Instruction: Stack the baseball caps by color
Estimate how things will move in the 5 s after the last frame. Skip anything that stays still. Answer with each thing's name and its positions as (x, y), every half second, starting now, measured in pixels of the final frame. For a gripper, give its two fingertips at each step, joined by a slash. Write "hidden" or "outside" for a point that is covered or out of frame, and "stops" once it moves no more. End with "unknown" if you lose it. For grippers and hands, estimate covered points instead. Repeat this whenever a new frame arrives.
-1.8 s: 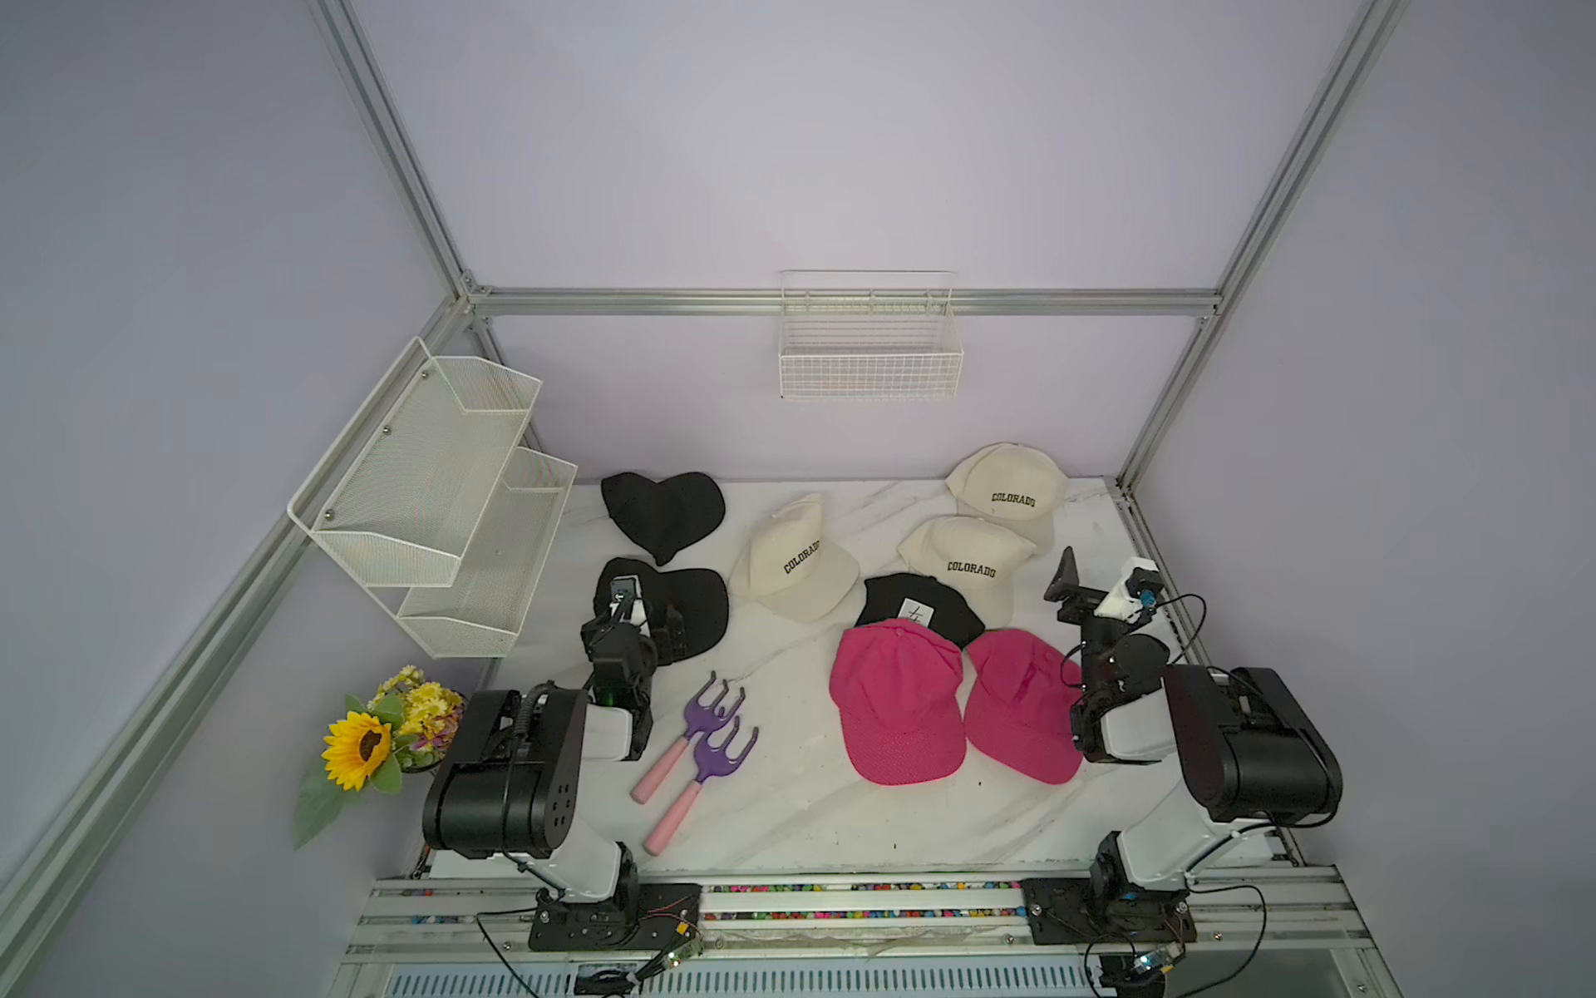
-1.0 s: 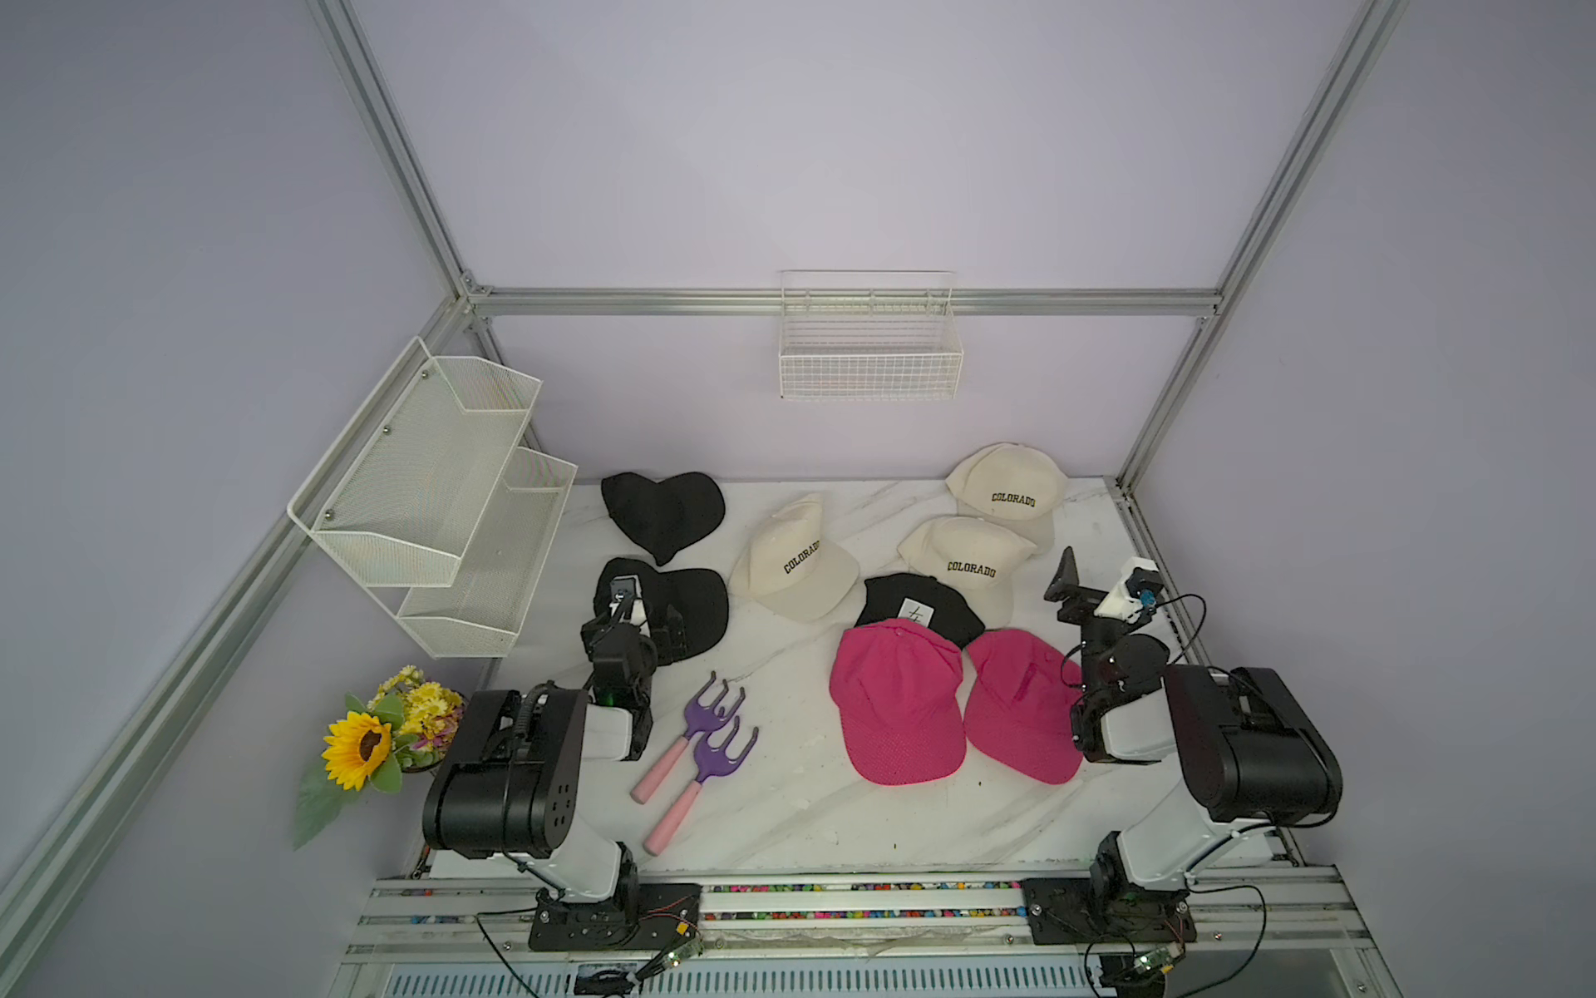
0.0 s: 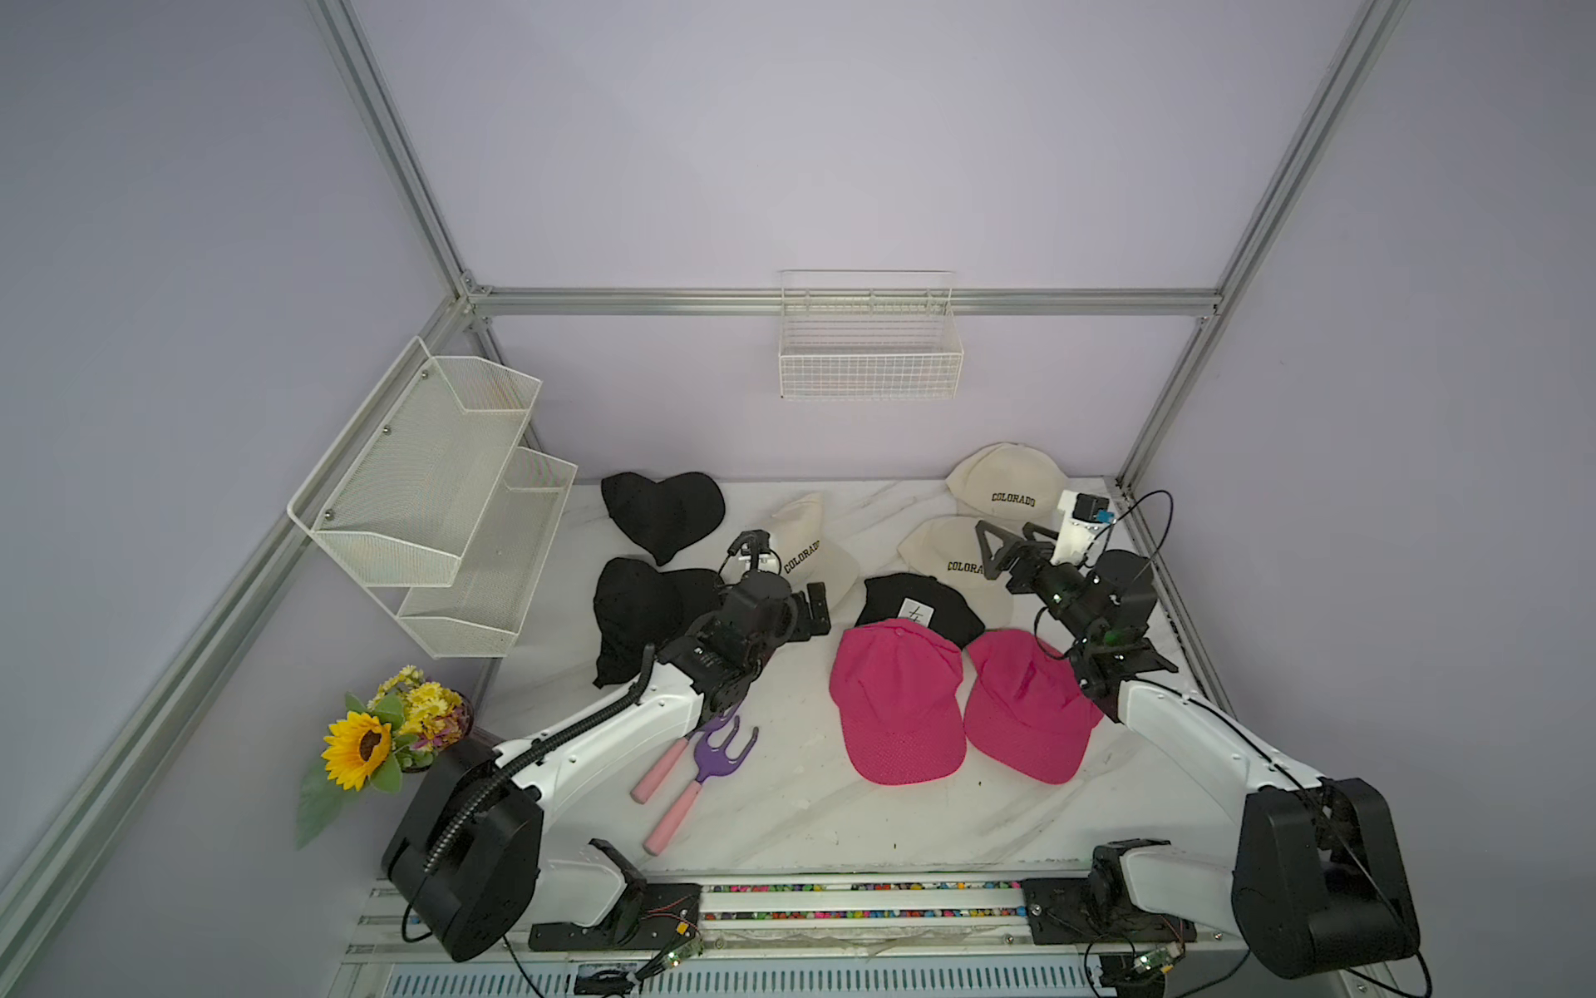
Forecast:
black cap with white patch: (920, 619) (920, 619) (908, 613) (921, 591) (972, 550) (1002, 528) (1006, 525) (996, 526) (955, 534) (941, 542) (936, 550)
pink cap: (898, 701) (898, 701) (899, 701) (894, 694) (892, 659) (902, 617) (899, 608) stops
robot's left gripper: (758, 591)/(821, 587) (836, 672)/(892, 678) (903, 713)/(955, 740) (870, 711)/(924, 726) (863, 665)/(917, 670) (873, 594)/(922, 592) (914, 563)/(940, 547) (922, 558)/(937, 541) (927, 544)/(927, 544) (892, 532)/(893, 531) (898, 541)/(898, 541)
robot's right gripper: (981, 524)/(1026, 526) (940, 574)/(984, 584) (911, 595)/(956, 597) (929, 587)/(932, 587) (1029, 511)/(1033, 512) (1031, 513)/(1034, 514) (1041, 504)/(1044, 506) (1042, 507)/(1044, 509) (1016, 509)/(1046, 515) (1004, 527)/(1029, 507) (970, 553)/(980, 526)

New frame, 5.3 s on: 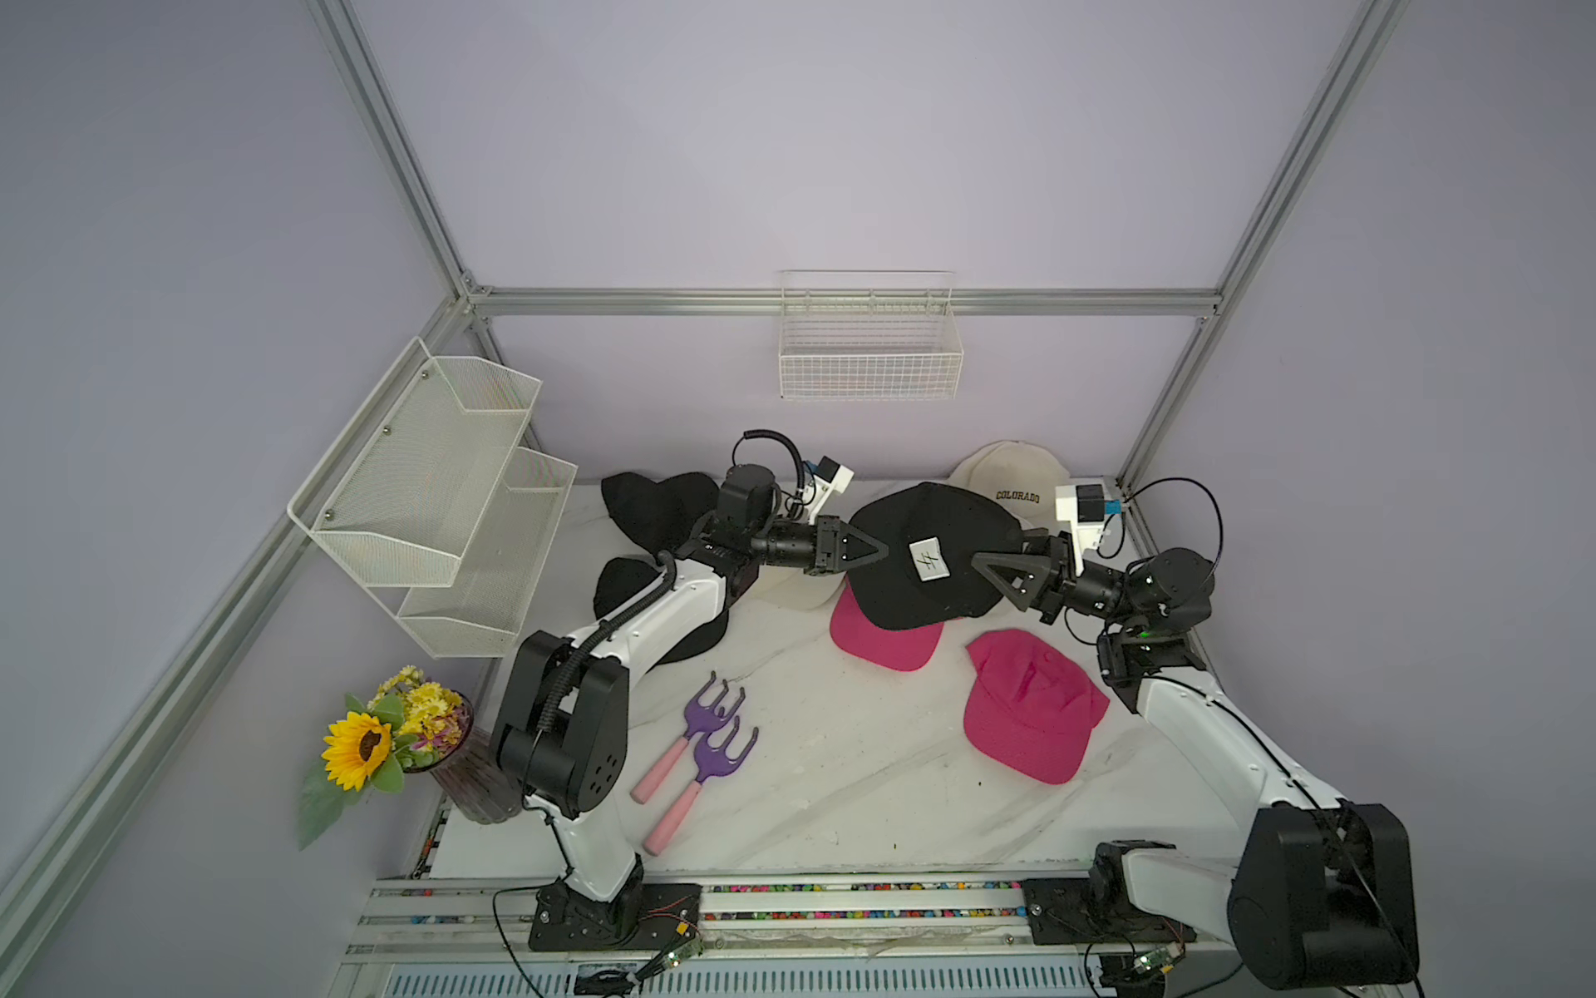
black cap with white patch: (933, 554) (928, 561) (915, 551) (879, 558) (825, 669) (842, 635) (855, 620) (837, 623) (821, 619) stops
pink cap: (898, 604) (898, 604) (898, 604) (898, 604) (898, 601) (906, 583) (936, 562) stops
beige Colorado cap: (985, 554) (985, 554) (985, 554) (985, 554) (986, 553) (998, 545) (1023, 534) stops
robot's left gripper: (886, 551)/(887, 551) (882, 556)/(883, 556) (851, 556)/(869, 555) (734, 573)/(791, 559) (720, 610)/(778, 594) (754, 660)/(809, 649) (730, 632)/(786, 617) (737, 647)/(792, 631) (761, 638)/(813, 624) (764, 652)/(813, 635) (761, 651)/(810, 637)
robot's right gripper: (976, 557)/(978, 539) (977, 550)/(977, 548) (959, 536)/(960, 534) (879, 551)/(881, 549) (835, 627)/(836, 624) (859, 589)/(859, 586) (854, 579)/(854, 576) (835, 570)/(836, 549) (868, 526)/(921, 488) (850, 540)/(890, 538) (831, 561)/(868, 559)

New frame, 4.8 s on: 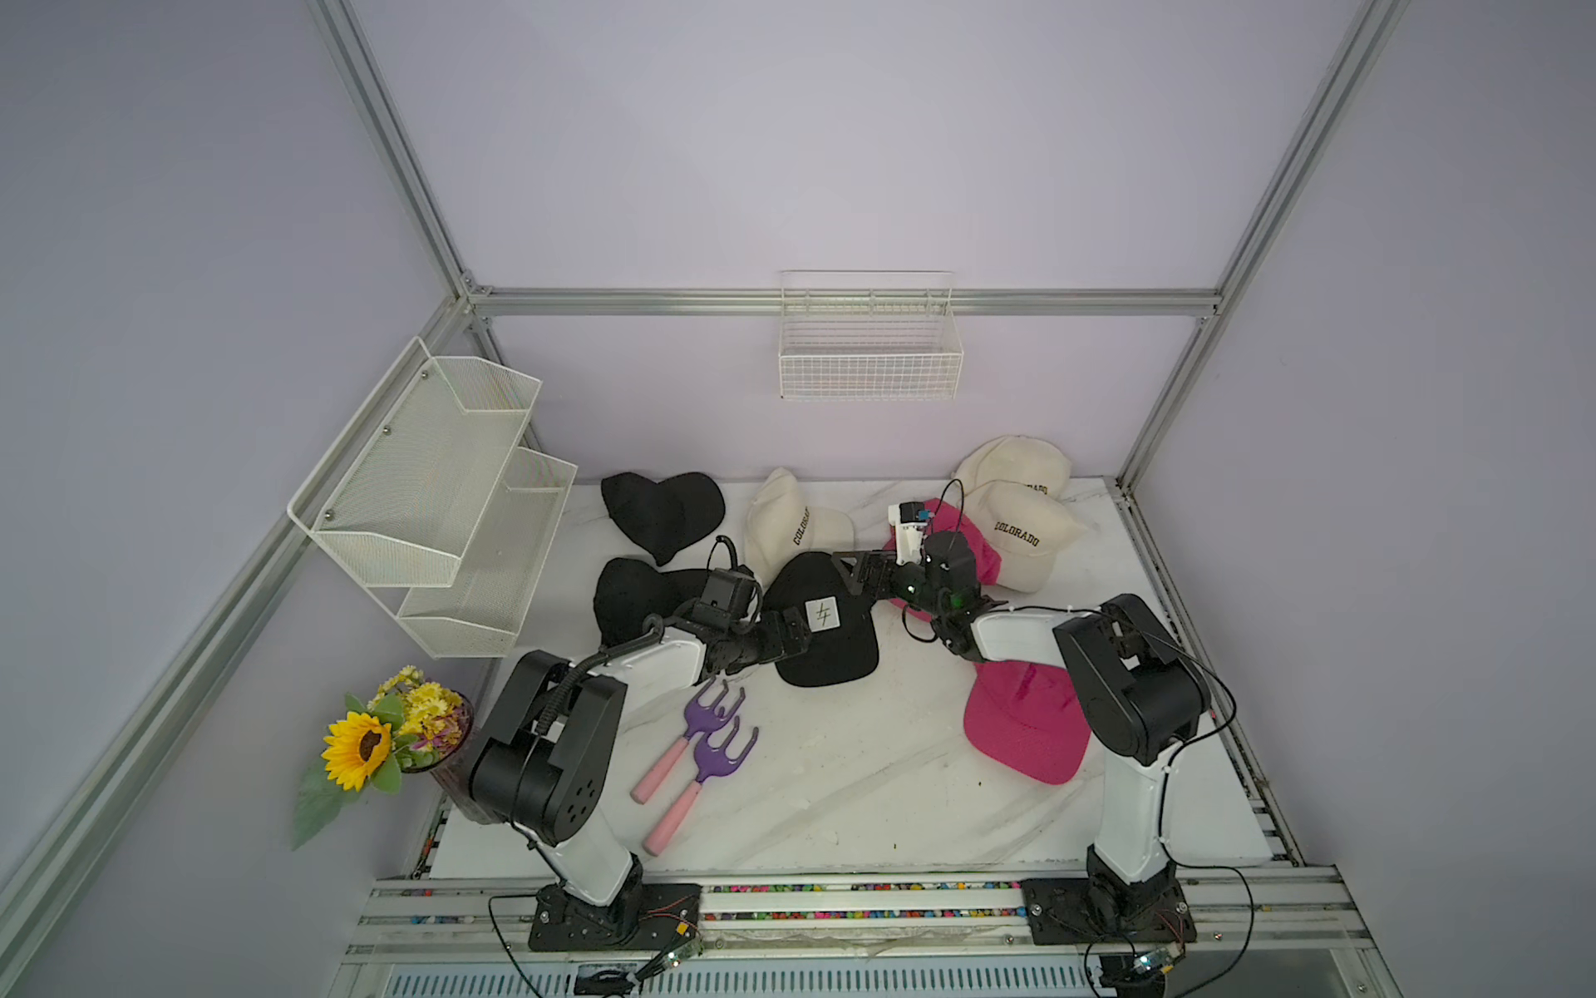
plain black cap: (658, 616) (658, 616) (658, 616) (658, 616) (658, 619) (657, 620) (648, 612) (660, 591) (759, 527) (855, 531) (862, 577)
robot's left gripper: (760, 651)/(810, 635) (766, 640)/(815, 630) (786, 645)/(833, 638) (769, 647)/(821, 636) (669, 617)/(728, 597) (587, 628)/(645, 598) (624, 623)/(652, 610) (665, 596)/(668, 596) (740, 546)/(742, 547) (819, 555)/(820, 558) (826, 586)/(826, 589)
robot's right gripper: (835, 555)/(872, 553) (824, 581)/(859, 577) (836, 612)/(871, 614) (859, 574)/(899, 580) (893, 551)/(936, 558) (903, 542)/(947, 549) (903, 542)/(945, 547) (914, 530)/(961, 518) (891, 531)/(940, 483) (883, 554)/(916, 499) (887, 540)/(919, 485)

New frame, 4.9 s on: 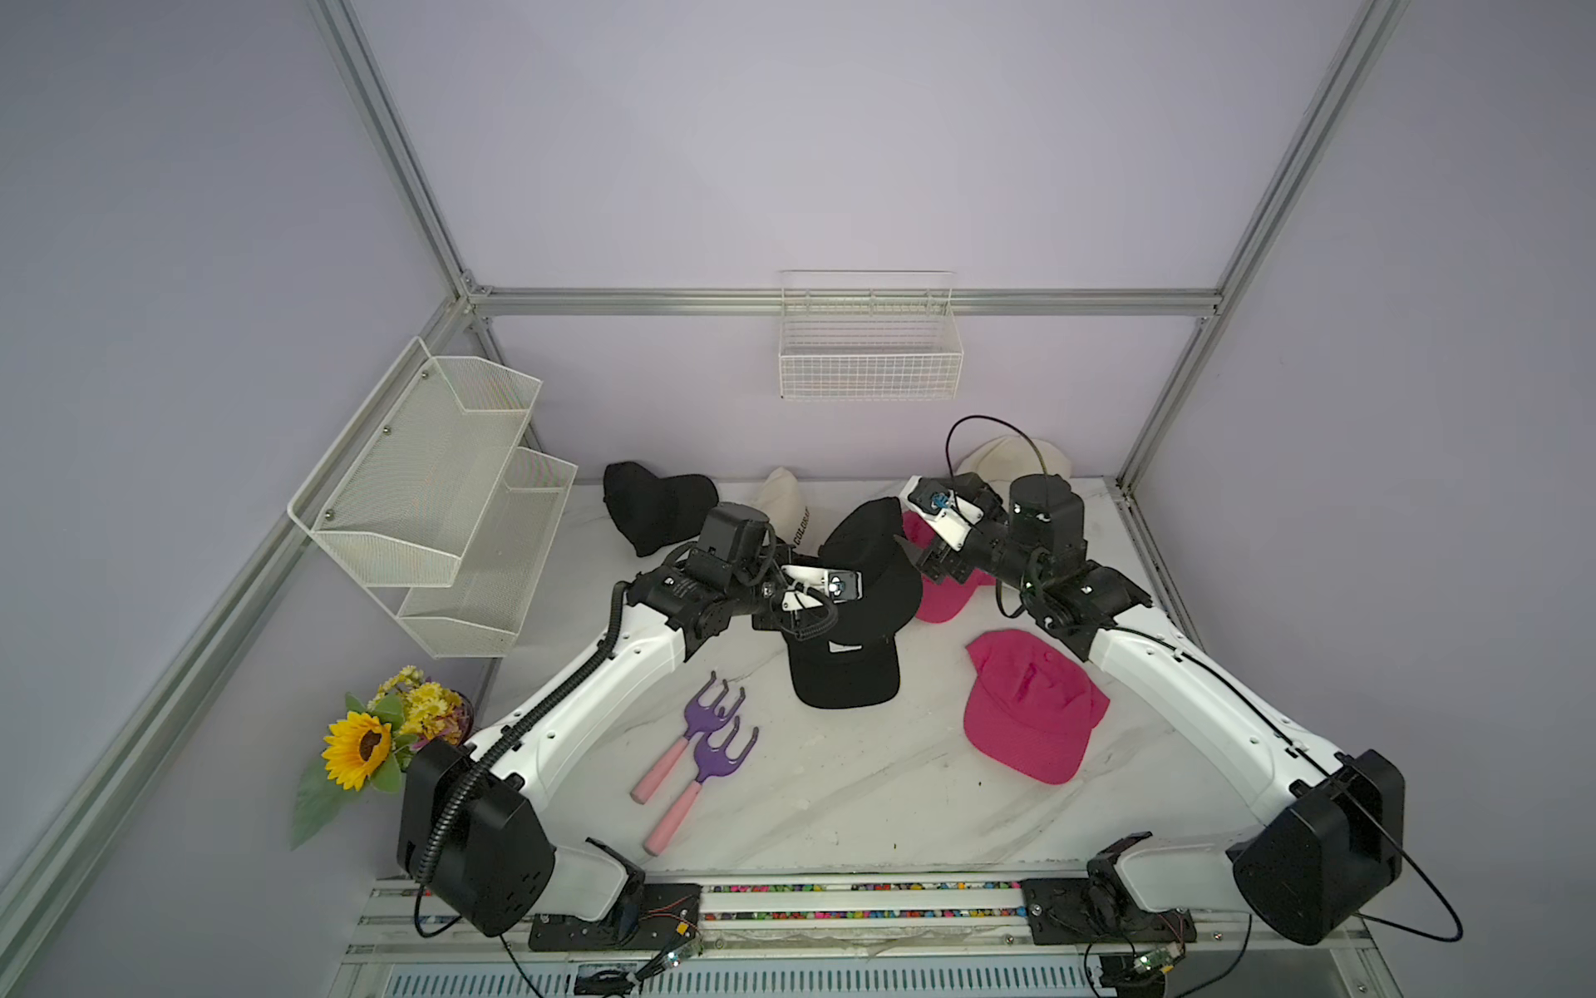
plain black cap: (863, 571) (860, 597) (865, 604) (868, 592) (880, 551) (907, 510) (930, 492) (917, 506) stops
robot's left gripper: (822, 583)/(822, 586) (824, 602)/(823, 605) (830, 587)/(829, 590) (834, 590)/(834, 593) (825, 516)/(855, 584) (802, 530)/(854, 538) (825, 552)/(864, 550) (844, 535)/(877, 535) (871, 515)/(883, 516) (890, 515)/(891, 515) (876, 511)/(877, 511)
robot's right gripper: (896, 538)/(932, 484) (871, 563)/(891, 505) (866, 605)/(879, 544) (868, 583)/(869, 580) (902, 557)/(904, 554) (958, 502)/(961, 501) (994, 500)/(996, 501) (957, 510)/(959, 510) (947, 512)/(949, 512) (946, 521)/(948, 521) (960, 524)/(982, 522)

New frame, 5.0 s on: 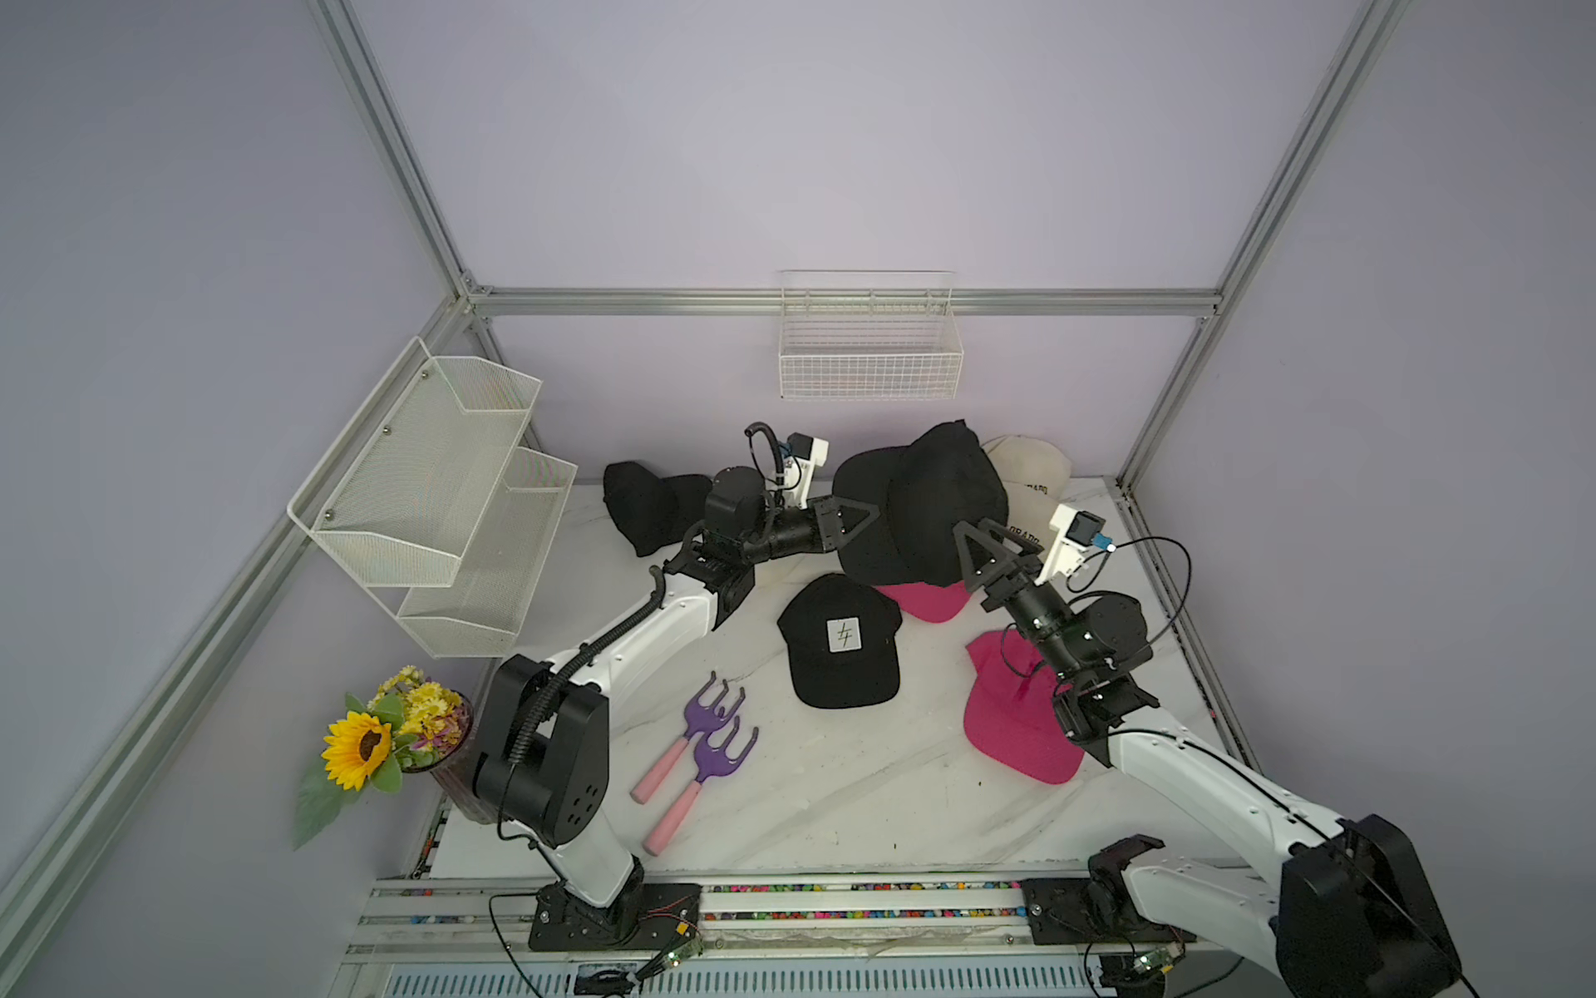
plain black cap: (920, 509) (902, 516) (897, 510) (912, 514) (911, 526) (904, 529) (905, 523) (907, 526) (933, 530) (967, 507) (963, 487)
robot's left gripper: (876, 511)/(877, 511) (861, 511)/(863, 511) (848, 506)/(849, 506) (864, 505)/(865, 505) (862, 517)/(863, 516) (856, 517)/(857, 517) (857, 507)/(858, 506) (857, 506)/(858, 506) (847, 518)/(855, 517) (736, 522)/(793, 520) (745, 492)/(801, 525)
robot's right gripper: (960, 524)/(982, 522) (997, 540)/(1022, 520) (1003, 531)/(1010, 517) (983, 535)/(978, 516) (972, 543)/(966, 523) (955, 534)/(955, 522) (945, 529)/(950, 514) (955, 526)/(955, 525) (955, 530)/(955, 529) (972, 466)/(974, 465) (931, 479)/(933, 477)

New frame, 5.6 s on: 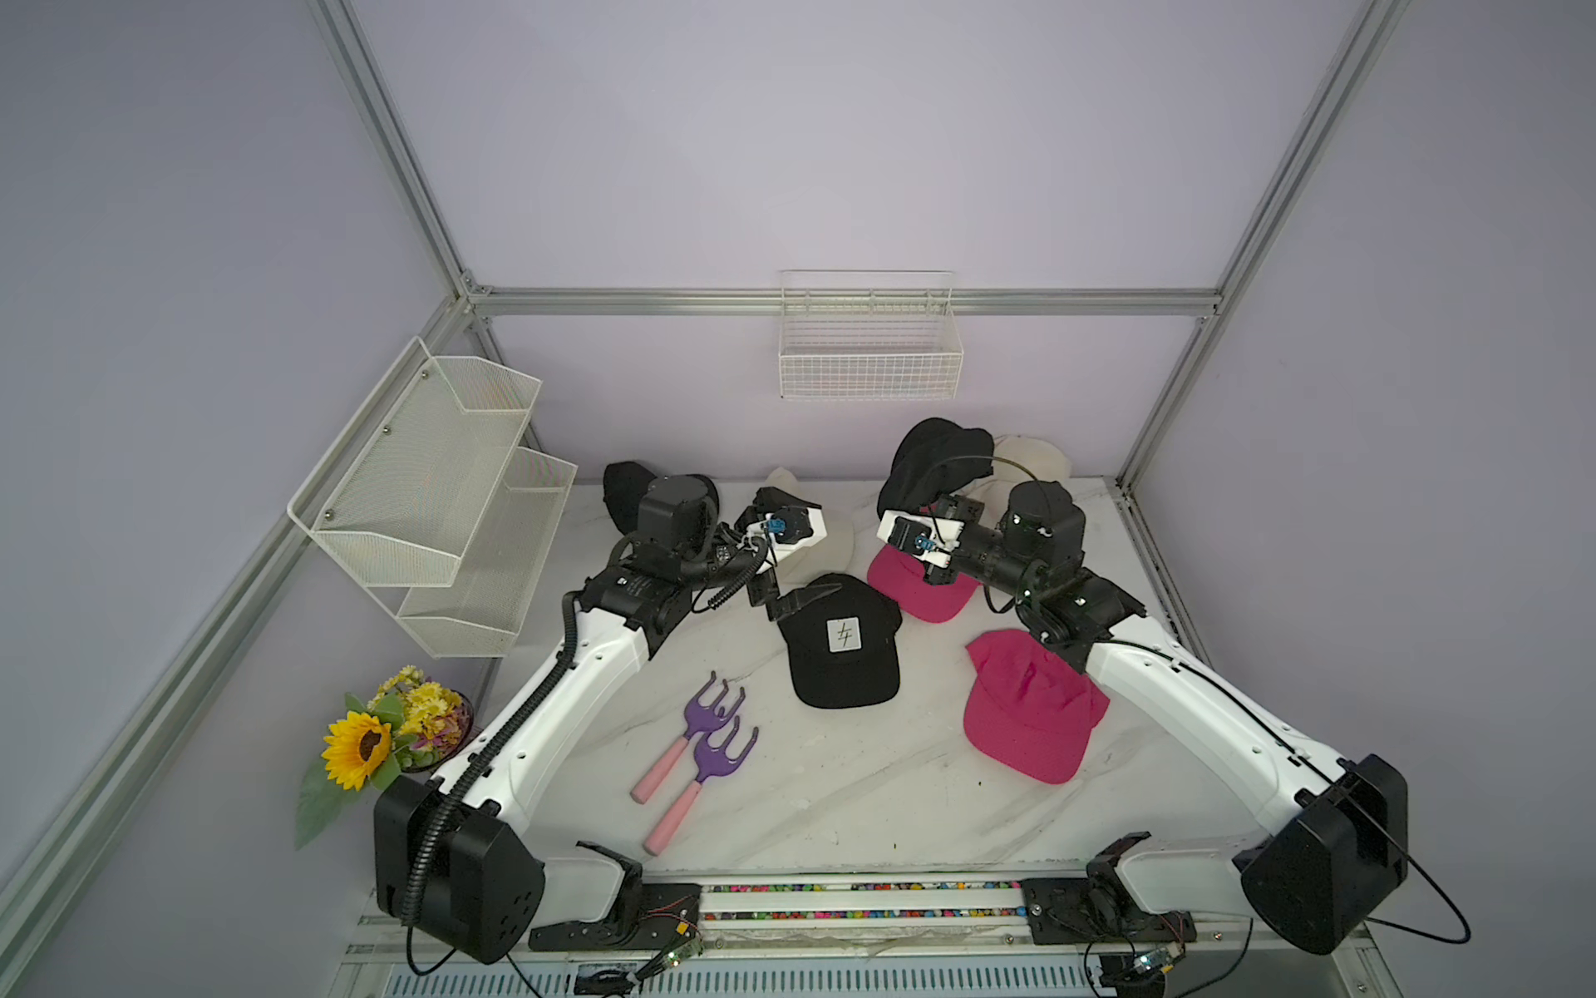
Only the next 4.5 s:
plain black cap: (935, 479) (894, 521) (877, 535) (849, 550) (829, 576) (823, 576) (819, 578) (815, 579) (840, 634) (833, 634)
robot's left gripper: (821, 511)/(840, 585) (832, 524)/(838, 602) (826, 516)/(832, 594) (829, 517)/(832, 596) (826, 526)/(824, 606) (850, 551)/(839, 616) (846, 567)/(838, 605) (845, 586)/(845, 588) (834, 592)/(834, 595) (833, 594)/(833, 597)
robot's right gripper: (886, 514)/(887, 511) (862, 560)/(863, 557) (868, 599)/(868, 596) (848, 579)/(848, 576) (864, 619)/(863, 616) (865, 617)/(864, 614) (869, 612)/(868, 609) (869, 609)/(869, 604) (911, 596)/(915, 569) (907, 598)/(908, 582)

